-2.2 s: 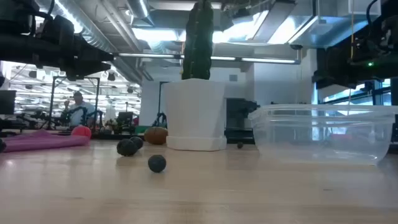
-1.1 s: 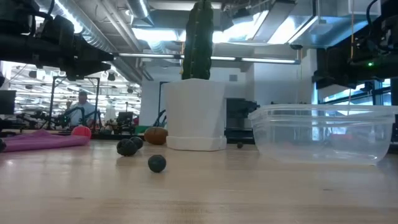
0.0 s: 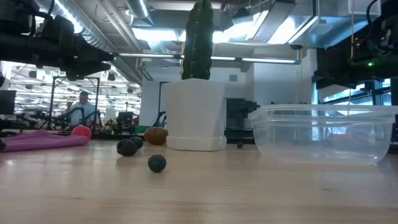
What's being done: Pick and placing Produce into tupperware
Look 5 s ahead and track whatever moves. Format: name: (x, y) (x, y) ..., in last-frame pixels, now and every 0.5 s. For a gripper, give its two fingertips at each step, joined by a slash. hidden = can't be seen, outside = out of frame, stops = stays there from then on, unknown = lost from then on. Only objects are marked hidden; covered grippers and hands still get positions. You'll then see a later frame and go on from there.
robot's left gripper: (111, 67)/(114, 59) (111, 67)/(114, 59) (111, 67)/(114, 59) (111, 67)/(114, 59) (111, 65)/(114, 60) (110, 67)/(114, 62) (109, 68)/(113, 63) (107, 69)/(113, 64) (106, 77)/(113, 72) stops
robot's right gripper: (317, 79)/(328, 85) (317, 79)/(328, 85) (317, 79)/(328, 85) (317, 78)/(328, 86) (315, 75)/(324, 87) (310, 72)/(315, 84) (309, 69)/(312, 86) (308, 63)/(312, 82) (284, 76)/(297, 88) (259, 110)/(271, 113) (255, 135)/(267, 136)

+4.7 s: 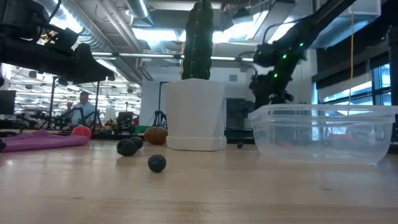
small red strawberry: hidden hidden hidden hidden hidden hidden (284, 88) (290, 105) (300, 136) (295, 146) (304, 147)
robot's right gripper: (255, 122)/(268, 124) (256, 142)/(268, 142) (257, 150)/(269, 149) (259, 151)/(266, 151) (261, 152)/(265, 152) (277, 131)/(279, 132) (284, 92)/(286, 94) (290, 113)/(292, 114) (302, 145)/(303, 143) (302, 144)/(302, 142) (311, 138)/(307, 134)

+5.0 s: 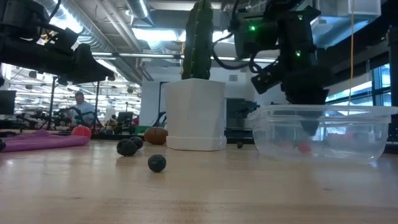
robot's right gripper: (311, 138)/(307, 134) (266, 91)/(264, 84) (280, 82)/(284, 75) (275, 111)/(280, 108) (273, 113)/(280, 112) (279, 138)/(283, 136) (286, 146)/(288, 145) (286, 154)/(289, 152) (284, 154)/(286, 153) (284, 154)/(286, 153) (276, 127)/(278, 128)

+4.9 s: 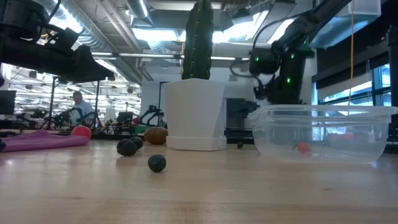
robot's right gripper: (280, 137)/(281, 137) (281, 99)/(281, 104) (295, 123)/(293, 126) (297, 131)/(296, 134) (303, 127)/(301, 135) (291, 86)/(295, 104) (349, 29)/(368, 61) (396, 9)/outside outside outside outside

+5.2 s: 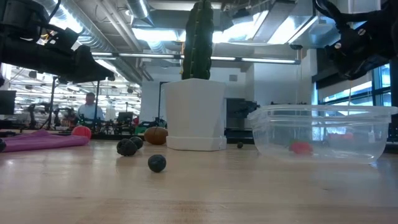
red raspberry: (300, 147) (300, 147) (300, 147) (300, 147) (300, 147) (300, 147) (300, 147) (300, 147) (300, 147) (290, 147) (285, 147)
dark blackberry: hidden hidden hidden hidden hidden hidden (352, 61) (290, 77) (298, 111) (317, 139) (329, 149)
robot's right gripper: outside outside outside outside outside outside (335, 62)/(338, 63) (282, 82)/(284, 81) (305, 126)/(305, 124) (305, 134)/(304, 130) (311, 112)/(313, 105)

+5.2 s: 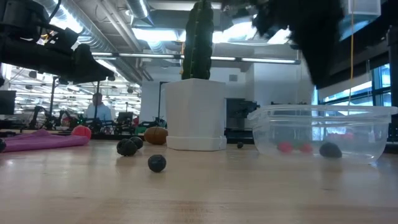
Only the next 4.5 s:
strawberry with green leaves: hidden hidden hidden hidden hidden hidden hidden hidden (335, 54) (308, 88)
robot's right gripper: (327, 86)/(332, 83) outside outside outside outside outside outside outside (345, 61)/(349, 61) (296, 102)/(298, 100)

